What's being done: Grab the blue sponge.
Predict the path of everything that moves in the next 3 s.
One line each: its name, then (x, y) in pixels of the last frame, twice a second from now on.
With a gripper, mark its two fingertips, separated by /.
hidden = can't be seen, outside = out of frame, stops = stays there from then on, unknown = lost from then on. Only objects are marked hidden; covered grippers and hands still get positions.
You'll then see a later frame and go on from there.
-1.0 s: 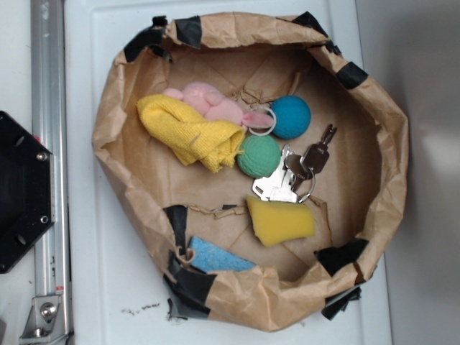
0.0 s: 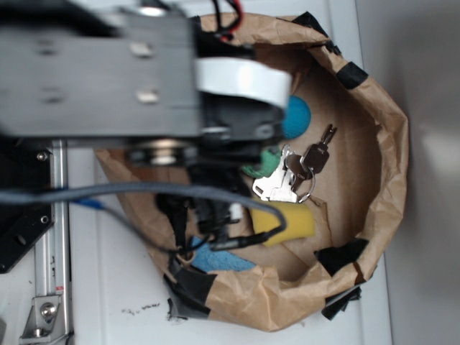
yellow sponge: (280, 221) (280, 221) hidden (295, 226) (305, 227) (307, 228) (308, 231)
black robot gripper: (212, 111)/(216, 190) (247, 149)/(243, 217) (241, 194)/(226, 262) (243, 206)/(218, 270) (244, 212)/(212, 270) (241, 221)/(220, 273) (243, 194)/(234, 241)

